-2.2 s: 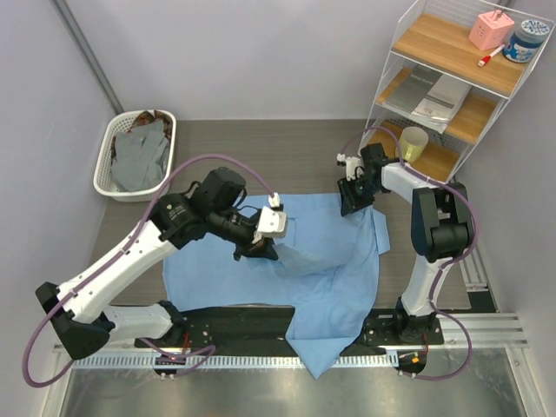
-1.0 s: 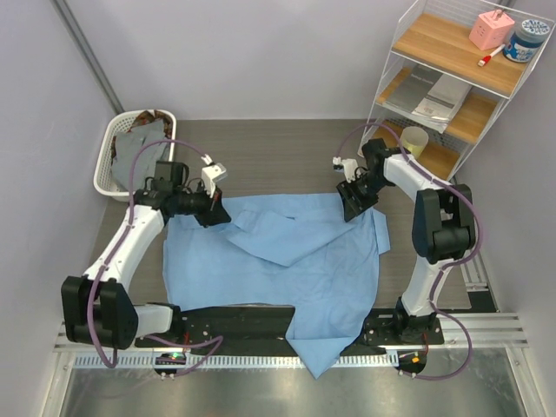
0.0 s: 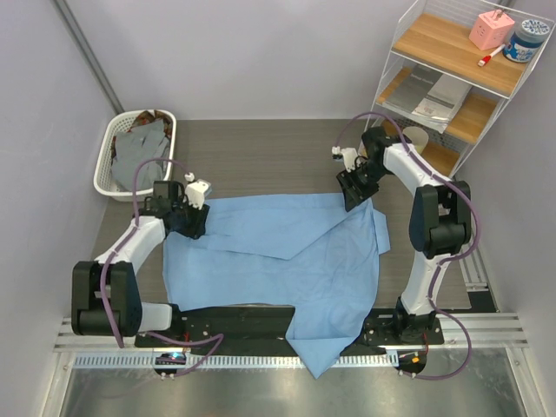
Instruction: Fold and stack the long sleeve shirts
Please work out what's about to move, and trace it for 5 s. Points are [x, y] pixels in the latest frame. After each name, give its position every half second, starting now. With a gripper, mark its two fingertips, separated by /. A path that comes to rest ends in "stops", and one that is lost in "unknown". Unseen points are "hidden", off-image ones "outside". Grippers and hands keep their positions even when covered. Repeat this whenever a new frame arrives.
light blue long sleeve shirt: [285, 266] [285, 266] [283, 237] [283, 225] [283, 225] [283, 225] [283, 225] [283, 225] [281, 222] stops
robot's left gripper: [194, 226]/[204, 231] [191, 224]/[205, 232] [196, 208]/[208, 212] [204, 211]/[216, 219] [216, 242]/[225, 253] [204, 231]/[216, 238] [194, 235]/[207, 243] [197, 248]/[206, 254] [195, 254]/[200, 257] [198, 248]/[204, 252] [265, 229]/[268, 245]
robot's right gripper: [346, 210]/[355, 204] [352, 223]/[361, 217] [350, 200]/[358, 195] [348, 209]/[358, 196] [339, 293]/[333, 272] [300, 298]/[296, 282] [294, 301]/[292, 289] [299, 296]/[299, 296] [303, 267]/[303, 267] [326, 265]/[326, 265] [318, 255]/[318, 255]

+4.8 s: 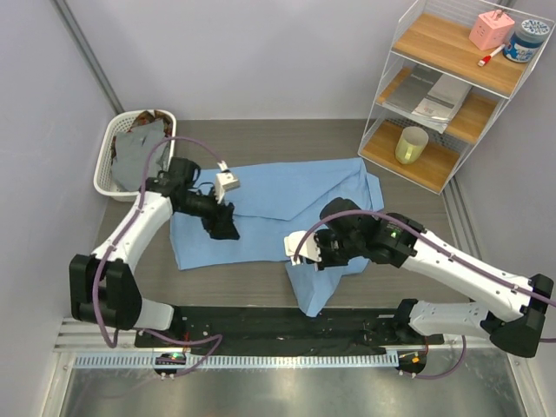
robot's left gripper: [233, 223]/[240, 237] [288, 240]/[288, 256] [300, 266]/[299, 269] [282, 267]/[282, 267] [274, 289]/[274, 289] [259, 239]/[259, 240] [257, 221]/[257, 222] [256, 212]/[256, 212] [257, 206]/[257, 206] [275, 267]/[272, 283] [215, 252]/[218, 265]
robot's right gripper: [316, 256]/[316, 256] [320, 253]/[320, 252] [325, 248]/[325, 248] [328, 245]/[328, 245] [327, 271]/[333, 244] [310, 276]/[316, 246] [304, 252]/[312, 234] [298, 252]/[309, 228] [293, 247]/[297, 236] [312, 216]/[312, 215] [333, 242]/[333, 242]

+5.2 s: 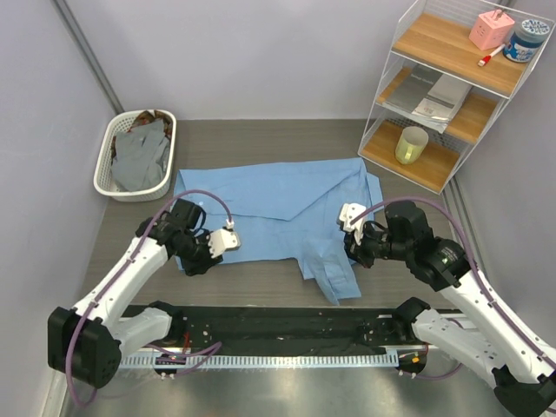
light blue long sleeve shirt: [281, 219] [281, 219] [283, 221] [282, 213] [281, 207] [282, 198] [282, 198] [281, 196] [280, 199] [281, 198] [280, 204]
robot's left gripper: [203, 262]/[205, 272] [195, 264]/[196, 273] [197, 271]/[197, 271] [197, 239]/[197, 240] [200, 224]/[200, 225] [201, 212]/[201, 212] [200, 212]/[200, 212] [199, 212]/[199, 212] [196, 204]/[201, 209] [201, 200]/[208, 206] [203, 219]/[206, 222]
robot's right gripper: [336, 249]/[336, 249] [340, 255]/[340, 255] [345, 256]/[345, 255] [338, 203]/[338, 203] [335, 163]/[335, 163] [330, 140]/[330, 140] [324, 144]/[324, 144] [320, 139]/[320, 139] [311, 163]/[314, 148] [338, 186]/[348, 169] [347, 217]/[351, 212]

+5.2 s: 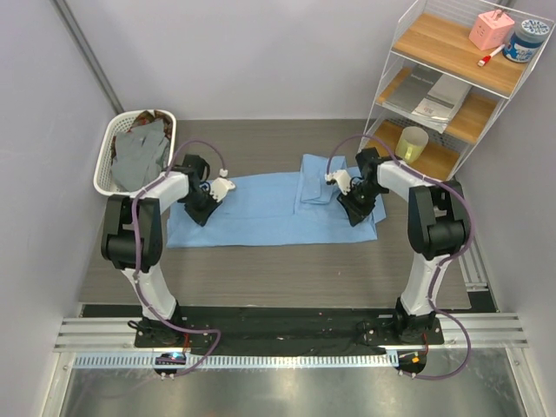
light blue long sleeve shirt: [280, 207] [282, 231] stops
robot's left gripper: [204, 224]/[205, 226] [205, 237]/[210, 244] [214, 200]/[224, 214] [212, 199]/[224, 214] [206, 191]/[224, 212] [213, 178]/[231, 200] [262, 173]/[274, 196] [281, 172]/[287, 196] [268, 199]/[268, 200] [234, 234]/[234, 235] [223, 229]/[223, 229]
robot's right gripper: [353, 226]/[355, 222] [361, 236]/[368, 227] [339, 231]/[342, 207] [333, 233]/[331, 210] [330, 221]/[329, 220] [317, 195]/[317, 195] [302, 185]/[302, 185] [288, 183]/[288, 182] [288, 184]/[297, 166] [335, 200]/[347, 187] [339, 230]/[347, 222]

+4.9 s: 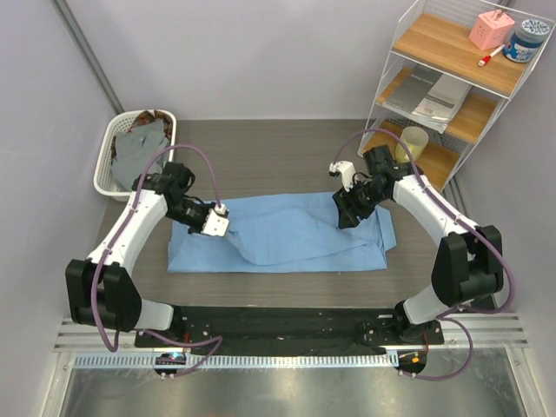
light blue long sleeve shirt: [282, 234] [282, 234] [282, 234] [277, 231] [255, 220] [239, 211] [248, 215] [271, 226] [278, 222] [284, 205] [285, 202]
robot's left gripper: [226, 231]/[226, 232] [222, 229]/[222, 230] [191, 214]/[188, 232] [209, 194]/[216, 214] [176, 193]/[195, 215] [182, 215]/[198, 235] [206, 234]/[213, 259] [261, 225]/[271, 249] [226, 207]/[247, 224] [228, 201]/[248, 219] [239, 233]/[239, 263]
robot's right gripper: [340, 227]/[349, 217] [339, 231]/[345, 225] [343, 231]/[349, 225] [346, 246]/[351, 241] [320, 202]/[322, 195] [306, 173]/[316, 159] [316, 178]/[331, 168] [320, 185]/[329, 180] [313, 173]/[316, 171] [307, 159]/[324, 145] [307, 211]/[316, 184]

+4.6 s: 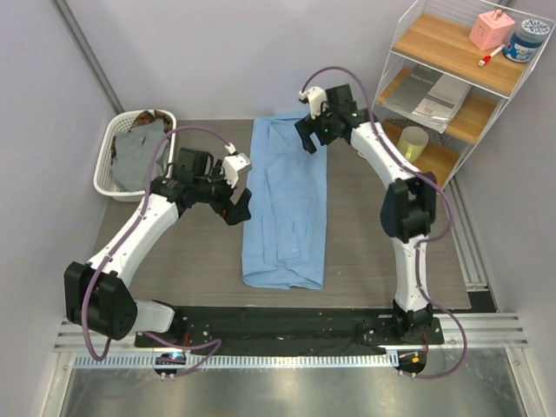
light blue long sleeve shirt: [285, 202] [285, 202] [285, 202] [284, 205] [281, 215] [281, 209] [283, 194] [286, 185] stops
robot's left gripper: [234, 195]/[251, 216] [240, 247]/[236, 279] [253, 263]/[243, 290] [251, 269]/[250, 274] [245, 289]/[245, 289] [244, 276]/[244, 276] [252, 220]/[252, 220] [258, 199]/[258, 199] [251, 176]/[254, 182] [229, 189]/[241, 192] [239, 214]/[253, 214]
robot's right gripper: [304, 148]/[324, 132] [315, 258]/[317, 230] [318, 287]/[311, 266] [318, 279]/[316, 274] [318, 284]/[318, 284] [319, 266]/[319, 265] [317, 208]/[317, 208] [314, 181]/[314, 181] [312, 173]/[315, 159] [326, 172]/[336, 161] [320, 211]/[331, 206]

